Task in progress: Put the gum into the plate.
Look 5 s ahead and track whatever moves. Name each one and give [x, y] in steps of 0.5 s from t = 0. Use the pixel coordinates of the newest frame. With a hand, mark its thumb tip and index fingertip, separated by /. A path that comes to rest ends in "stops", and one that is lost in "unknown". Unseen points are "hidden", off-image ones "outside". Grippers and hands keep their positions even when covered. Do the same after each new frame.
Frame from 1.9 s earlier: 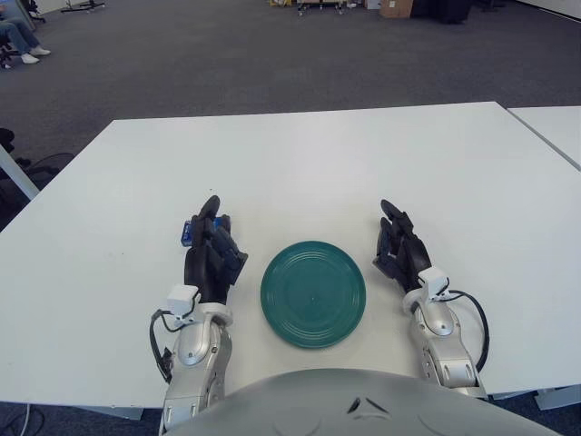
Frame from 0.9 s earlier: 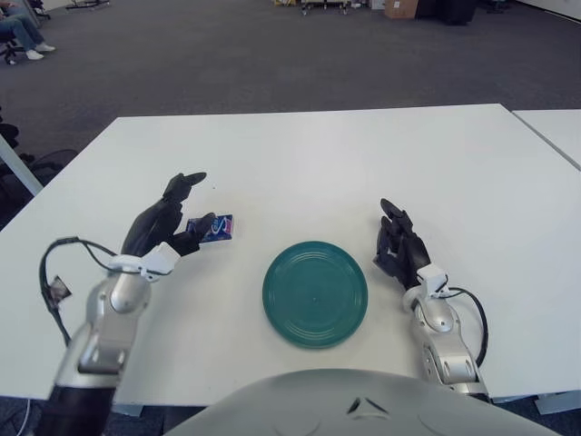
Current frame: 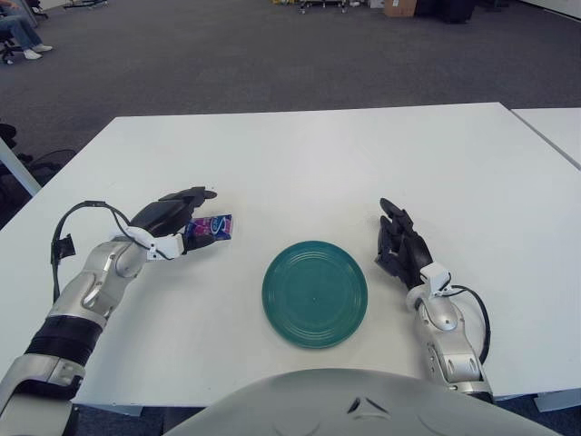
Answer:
blue and pink gum pack: [208, 230] [208, 230] [208, 230] [208, 230] [207, 226] [205, 221] [196, 219] [176, 216] [184, 194] [212, 190] [251, 206]
left robot hand: [214, 238]/[216, 194] [218, 237]/[221, 194] [216, 241]/[221, 200] [213, 245]/[219, 207] [210, 240]/[219, 208] [204, 235]/[217, 209] [194, 232]/[208, 207] [173, 228]/[191, 202] [178, 209]/[199, 179] [204, 206]/[227, 174] [240, 219]/[265, 188]

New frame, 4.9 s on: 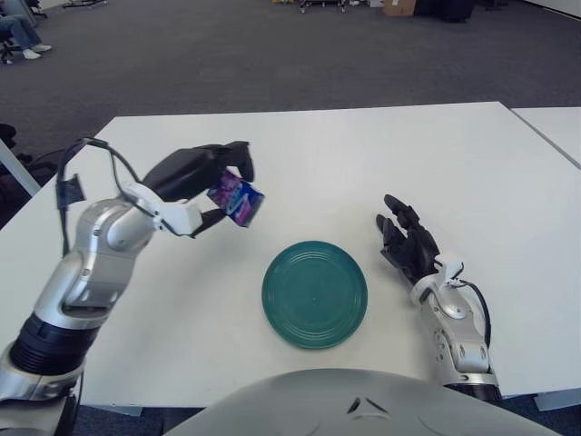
blue and pink gum pack: [235, 197] [293, 229] [301, 250] [310, 271] [318, 292] [317, 298] stops
left robot hand: [225, 213]/[250, 180] [281, 238]/[308, 211] [287, 254]/[316, 233] [293, 271]/[323, 254] [300, 287]/[331, 276] [294, 308]/[341, 270] [300, 306]/[343, 241] [299, 277]/[320, 204] [266, 255]/[274, 206] [234, 234]/[229, 209] [227, 231]/[219, 212]
right robot hand: [379, 215]/[386, 195] [376, 214]/[383, 195] [376, 216]/[383, 197] [375, 217]/[383, 198] [375, 219]/[383, 200] [373, 219]/[381, 199] [371, 219]/[379, 199] [370, 218]/[378, 199] [367, 219]/[375, 200] [365, 220]/[373, 201] [365, 220]/[370, 202]

